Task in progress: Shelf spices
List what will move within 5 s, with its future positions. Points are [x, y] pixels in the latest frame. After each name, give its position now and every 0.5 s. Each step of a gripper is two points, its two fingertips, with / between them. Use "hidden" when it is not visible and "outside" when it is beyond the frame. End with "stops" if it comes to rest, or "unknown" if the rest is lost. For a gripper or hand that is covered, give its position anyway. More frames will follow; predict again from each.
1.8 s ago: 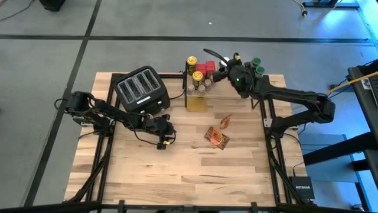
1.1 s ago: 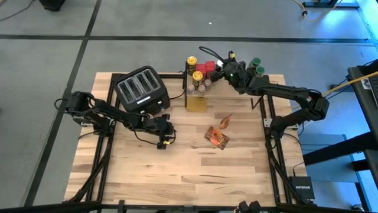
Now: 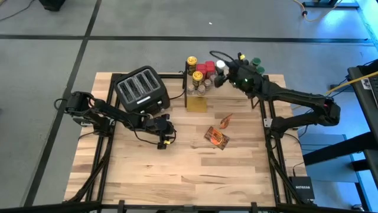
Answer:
tan-lidded spice jar: hidden hidden [152, 124] [152, 124] [153, 124] [154, 128] [158, 137] [158, 137] [159, 137] [161, 137] [166, 138]
robot's left gripper: [177, 132]/[176, 138] [168, 123]/[168, 129] [146, 113]/[148, 118] [153, 120]/[154, 125] [151, 119]/[152, 125] [154, 126]/[154, 132] [159, 133]/[159, 139] [144, 130]/[145, 136] [147, 134]/[147, 139] [155, 132]/[155, 138] [163, 138]/[163, 144]
robot's right gripper: [216, 66]/[225, 62] [205, 97]/[211, 88] [197, 126]/[200, 115] [192, 134]/[196, 123] [188, 138]/[192, 127] [188, 138]/[192, 127] [188, 138]/[191, 128] [187, 141]/[190, 130] [178, 140]/[182, 126] [170, 142]/[173, 128] [169, 143]/[173, 129]

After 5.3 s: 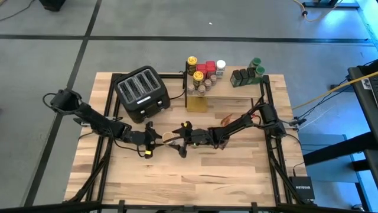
tan-lidded spice jar: [169, 139] [169, 139] [169, 139] [176, 131] [203, 99] [227, 69] [233, 57] [233, 56] [230, 60] [228, 62] [229, 65]
robot's left gripper: [164, 139]/[164, 145] [165, 139]/[165, 145] [165, 139]/[165, 145] [158, 136]/[158, 142] [156, 133]/[156, 139] stops
robot's right gripper: [169, 144]/[173, 131] [165, 146]/[167, 132] [165, 144]/[166, 133] [168, 140]/[169, 129] [196, 101]/[202, 89] [219, 67]/[229, 59] [229, 54]/[239, 48] [227, 53]/[235, 47] [226, 59]/[233, 53] [222, 63]/[229, 57] [221, 66]/[229, 58]

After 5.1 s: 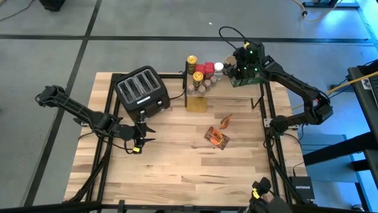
robot's left gripper: [156, 133]/[156, 139] [156, 133]/[156, 139] [156, 133]/[156, 139] [158, 133]/[158, 139] [165, 119]/[165, 126] stops
robot's right gripper: [222, 65]/[230, 58] [225, 60]/[232, 52] [213, 85]/[219, 73] [209, 114]/[212, 100] [204, 121]/[208, 108] [202, 120]/[206, 106] [202, 119]/[206, 106] [202, 118]/[206, 105] [202, 117]/[205, 107] [204, 113]/[204, 110] [207, 107]/[207, 106]

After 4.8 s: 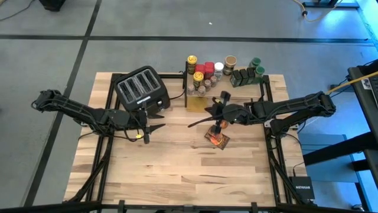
robot's right gripper: [205, 110]/[205, 109] [209, 102]/[209, 102] [211, 101]/[211, 100] [212, 102]/[213, 101] [214, 100]/[214, 100] [214, 99]/[214, 98] [202, 97]/[203, 96] [201, 93]/[201, 93] [199, 94]/[199, 93] [199, 87]/[200, 86] [196, 84]/[197, 84]

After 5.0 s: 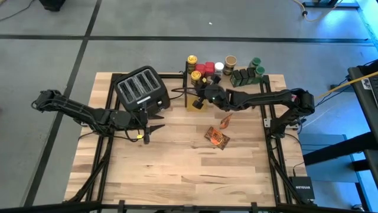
robot's right gripper: [196, 84]/[197, 84] [196, 81]/[196, 80] [196, 82]/[196, 82] [197, 80]/[197, 80] [195, 78]/[195, 78] [187, 95]/[188, 95] [189, 91]/[189, 91] [193, 93]/[193, 93] [194, 128]/[194, 128] [201, 128]/[204, 121] [207, 129]/[213, 120]

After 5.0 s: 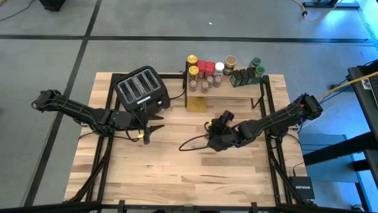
robot's right gripper: [207, 129]/[213, 120] [224, 120]/[232, 113] [223, 121]/[232, 115] [222, 126]/[230, 119] [218, 128]/[226, 122] [222, 120]/[231, 115] [227, 118]/[236, 112] [231, 117]/[236, 109] [227, 118]/[228, 110] [226, 120]/[226, 115] [229, 114]/[229, 114]

